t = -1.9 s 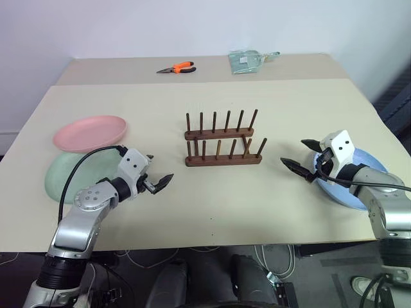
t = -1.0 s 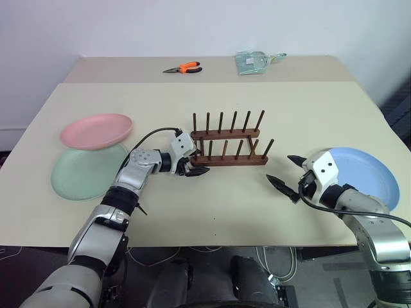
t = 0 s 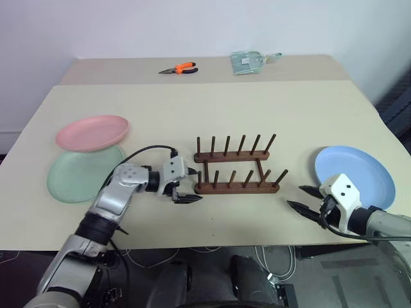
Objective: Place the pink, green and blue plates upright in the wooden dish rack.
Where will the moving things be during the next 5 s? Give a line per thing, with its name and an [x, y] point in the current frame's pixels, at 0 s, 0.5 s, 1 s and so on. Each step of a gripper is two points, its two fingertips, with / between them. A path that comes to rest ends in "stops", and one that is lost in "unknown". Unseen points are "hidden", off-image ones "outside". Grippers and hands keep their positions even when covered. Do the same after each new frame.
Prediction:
wooden dish rack: [236, 168] [237, 161] [235, 135] stops
pink plate: [92, 133] [92, 133] [92, 133] [92, 133] [91, 132] [165, 80] [219, 76] [237, 78] [263, 81] [273, 97] [274, 110]
left gripper: [198, 172]/[204, 198] [212, 186]/[215, 191] [200, 158]/[204, 162] [69, 114]/[92, 119] [78, 138]/[84, 143] [138, 92]/[137, 96] [186, 84]/[183, 87] [192, 104]/[195, 112] [192, 135]/[204, 149] [191, 148]/[210, 169] [86, 148]/[122, 160]
right gripper: [286, 201]/[298, 187] [257, 187]/[261, 184] [254, 163]/[261, 156] [236, 177]/[250, 156] [232, 174]/[247, 153] [224, 148]/[239, 115] [218, 121]/[225, 115] [233, 107]/[237, 107] [259, 92]/[265, 92] [272, 89]/[281, 87] [255, 90]/[275, 66]

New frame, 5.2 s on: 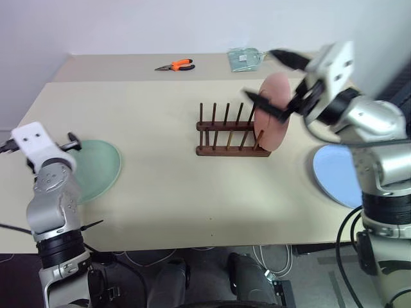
green plate: [84, 172] [124, 139] [174, 98] [207, 72] [232, 57] [245, 78] [243, 106] [243, 111] stops
blue plate: [353, 178] [353, 178] [353, 178] [353, 178] [353, 178] [353, 178] [353, 178] [354, 177] [358, 152] [335, 58] [212, 51]
left gripper: [15, 148]/[62, 153] [63, 136]/[83, 133] [125, 93]/[130, 94] [160, 76]/[159, 81] [153, 121]/[167, 129] [174, 155]/[192, 166] [191, 160]/[208, 174] [204, 164]/[220, 181] [207, 164]/[222, 182] [192, 157]/[208, 174] [165, 153]/[182, 168]
right gripper: [243, 90]/[268, 51] [209, 115]/[221, 94] [199, 116]/[203, 122] [198, 111]/[201, 117] [225, 71]/[230, 73] [241, 66]/[246, 67] [268, 71]/[283, 65] [316, 99]/[334, 89] [328, 158]/[328, 159] [317, 51]/[331, 52] [213, 13]/[218, 13]

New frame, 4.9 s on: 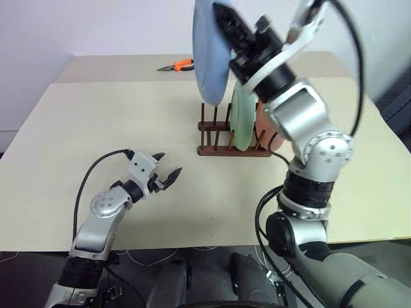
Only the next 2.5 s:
blue plate: [212, 44] [214, 83] [214, 82] [214, 93] [213, 103] [213, 112]
right gripper: [213, 3]/[218, 4] [212, 50]/[217, 51] [212, 49]/[217, 49] [225, 48]/[235, 44] [238, 48]/[252, 38] [283, 83]/[300, 71]

